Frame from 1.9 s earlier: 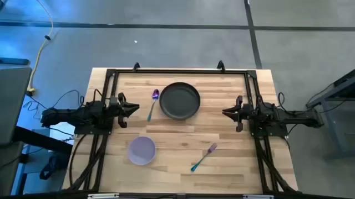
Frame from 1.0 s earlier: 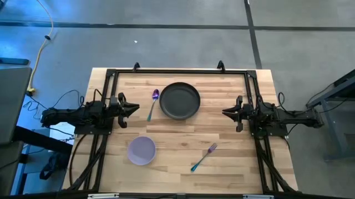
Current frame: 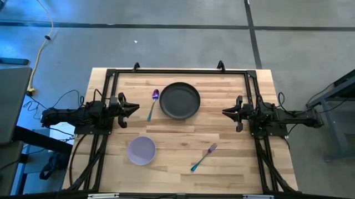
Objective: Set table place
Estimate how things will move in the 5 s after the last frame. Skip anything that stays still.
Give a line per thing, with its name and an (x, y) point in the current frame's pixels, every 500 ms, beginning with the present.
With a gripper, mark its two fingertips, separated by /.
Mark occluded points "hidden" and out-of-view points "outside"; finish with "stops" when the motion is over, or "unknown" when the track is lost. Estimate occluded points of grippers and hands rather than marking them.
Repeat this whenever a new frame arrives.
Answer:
robot's right gripper: (222, 113)/(222, 111) (222, 113)/(222, 111) (222, 113)/(222, 111) (222, 113)/(222, 111) (222, 112)/(222, 111) (223, 106)/(223, 106) (221, 108)/(221, 109) (218, 108)/(218, 107) (219, 107)/(218, 106) stops

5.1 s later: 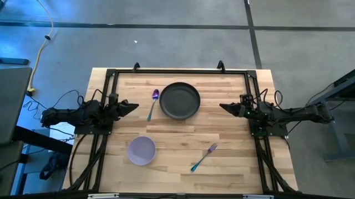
robot's left gripper: (139, 105)/(137, 107) (138, 102)/(137, 104) (139, 111)/(137, 113) (140, 108)/(138, 110) (140, 109)/(138, 110) (140, 109)/(139, 110) (140, 108)/(139, 110) (140, 108)/(139, 109) (141, 112)/(139, 113) stops
robot's right gripper: (220, 105)/(219, 105) (220, 103)/(219, 103) (220, 106)/(219, 105) (212, 103)/(214, 104) (208, 102)/(211, 103) (203, 101)/(208, 102) (198, 100)/(202, 100) (198, 100)/(203, 101) (198, 102)/(202, 102) (203, 101)/(207, 101) (206, 98)/(210, 96)

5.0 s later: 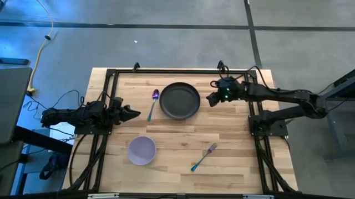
robot's left gripper: (140, 114)/(139, 115) (135, 118)/(134, 119) (135, 119)/(135, 121) (135, 124)/(135, 126) (136, 126)/(136, 128) (134, 128)/(135, 130) (136, 132)/(136, 135) (133, 136)/(134, 140) stops
robot's right gripper: (206, 98)/(210, 96) (204, 106)/(205, 102) (207, 109)/(207, 106) (218, 105)/(217, 102) (222, 106)/(220, 103) (220, 109)/(219, 106) (221, 109)/(219, 106) (225, 108)/(222, 104) stops

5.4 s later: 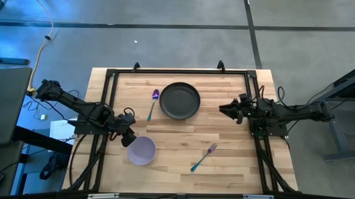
robot's right gripper: (219, 109)/(218, 107) (218, 107)/(218, 104) (215, 103)/(216, 103) (212, 104)/(213, 103) (212, 106)/(212, 106) (212, 108)/(212, 108) (211, 108)/(212, 109) (210, 111)/(212, 112) (209, 111)/(211, 112) (207, 107)/(210, 108) (201, 103)/(205, 104)

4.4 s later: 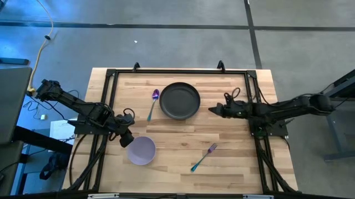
robot's right gripper: (208, 109)/(210, 110) (203, 104)/(206, 104) (200, 104)/(203, 104) (202, 103)/(205, 104) (201, 102)/(205, 103) (197, 103)/(201, 104) stops

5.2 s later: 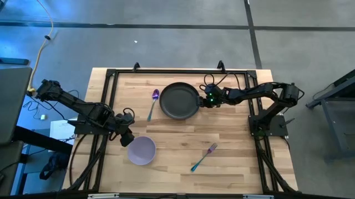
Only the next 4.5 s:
robot's left gripper: (132, 133)/(134, 138) (131, 135)/(133, 139) (132, 137)/(134, 140) (134, 136)/(136, 139) (133, 135)/(136, 139) (134, 134)/(136, 138) (138, 133)/(140, 138) (144, 116)/(143, 122) stops

